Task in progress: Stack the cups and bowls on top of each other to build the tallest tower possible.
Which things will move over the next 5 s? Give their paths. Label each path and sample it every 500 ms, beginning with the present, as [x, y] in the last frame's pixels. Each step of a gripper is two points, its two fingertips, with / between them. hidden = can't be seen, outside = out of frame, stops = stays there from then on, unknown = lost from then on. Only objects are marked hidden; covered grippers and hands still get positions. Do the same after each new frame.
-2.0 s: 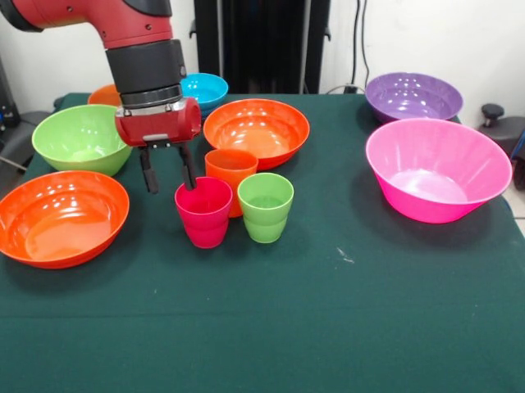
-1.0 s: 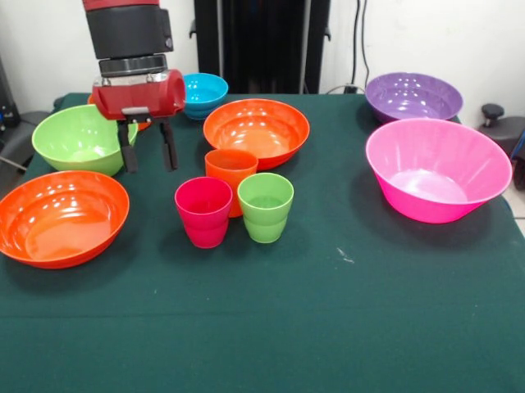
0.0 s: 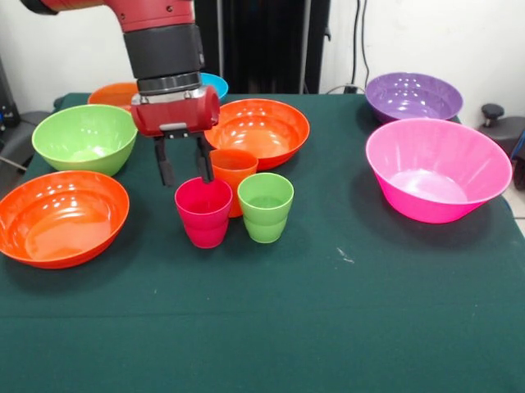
pink cup: [204, 212] [204, 212] [204, 212] [203, 212] [196, 212] [193, 213] [192, 212] [195, 213] stops
gripper: [204, 183]/[176, 185] [216, 188]/[187, 191] [223, 190]/[195, 193] [222, 190]/[194, 192] [213, 189]/[185, 191] [205, 195]/[177, 196] [202, 195]/[174, 196] [197, 193]/[169, 194] [189, 190]/[160, 190] [179, 185]/[149, 185] [161, 184]/[161, 184]

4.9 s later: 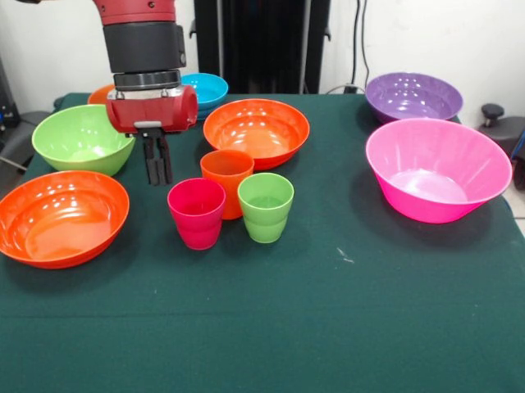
pink cup: [197, 213] [197, 213] [197, 213] [197, 213] [197, 213] [197, 213] [197, 213] [196, 210] [201, 204] [206, 195] [200, 200]
orange cup: [227, 183] [227, 183] [227, 183] [227, 183] [227, 183] [227, 183] [227, 183] [232, 182] [248, 179] [276, 177] [276, 176]
gripper: [162, 184]/[162, 184] [161, 183]/[161, 183] [172, 183]/[172, 183] [175, 181]/[175, 181] [179, 183]/[179, 183] [184, 185]/[184, 185] [186, 188]/[186, 188] [201, 196]/[201, 196] [212, 200]/[212, 200] [211, 201]/[211, 201] [195, 208]/[195, 208]

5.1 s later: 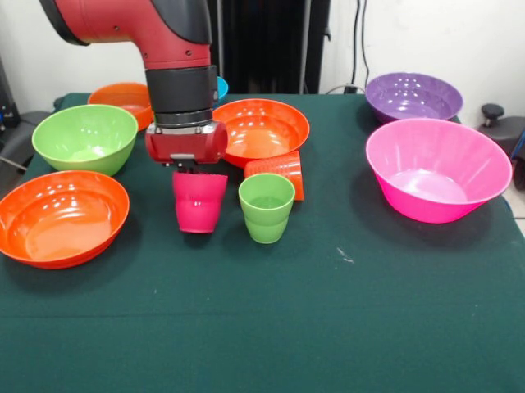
pink cup: [199, 201] [187, 206] [190, 214] [190, 218] [184, 226] stops
gripper: [191, 209]/[191, 209] [182, 215]/[182, 215] [181, 218]/[181, 218] [193, 219]/[180, 219] [196, 215]/[169, 214] [188, 193]/[159, 192] [191, 186]/[162, 185] [224, 174]/[196, 173] [236, 128]/[209, 126] [244, 71]/[217, 67] [224, 52]/[197, 46]

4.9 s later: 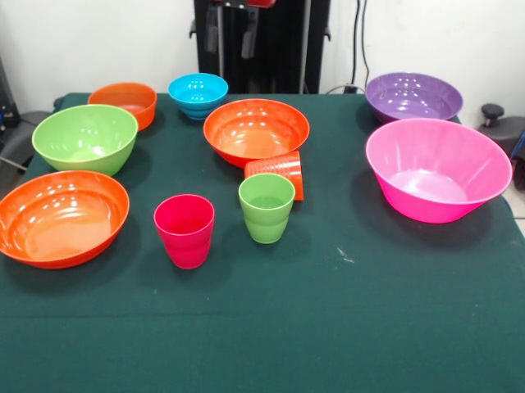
gripper: [242, 56]/[215, 51] [183, 44]/[159, 36] [184, 50]/[160, 42] [233, 67]/[208, 60] [268, 73]/[244, 66] [279, 79]/[255, 71] [279, 84]/[255, 76] [276, 89]/[253, 80] [270, 93]/[247, 84] [258, 102]/[235, 93] [245, 116]/[222, 105]

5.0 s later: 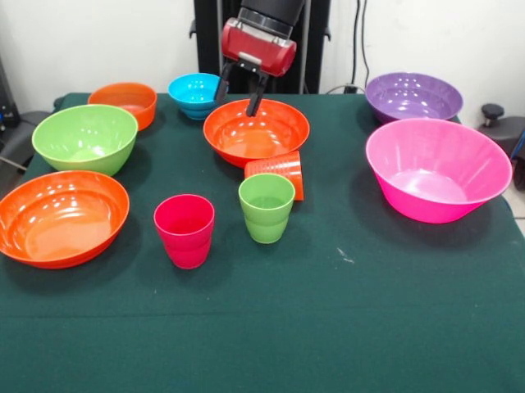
gripper: [244, 118]/[221, 107] [239, 131]/[216, 119] [245, 138]/[223, 125] [251, 140]/[230, 126] [269, 141]/[247, 127] [270, 143]/[249, 129] [260, 148]/[239, 134] [265, 149]/[243, 135] [272, 150]/[251, 136] [277, 153]/[256, 139] [281, 155]/[260, 142]

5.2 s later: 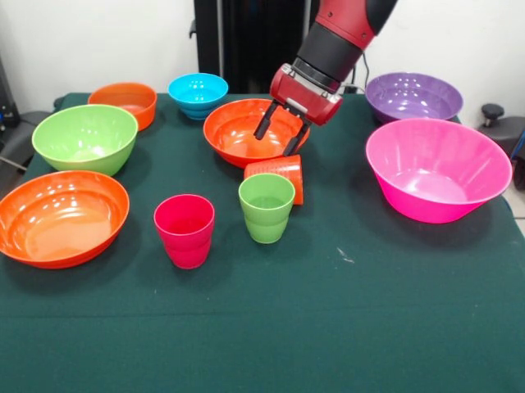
gripper: [282, 156]/[261, 142] [284, 157]/[263, 142] [285, 156]/[264, 142] [288, 154]/[267, 140] [294, 152]/[273, 138] [300, 155]/[279, 141] [303, 158]/[282, 144] [300, 162]/[279, 148] [294, 162]/[272, 148] stops

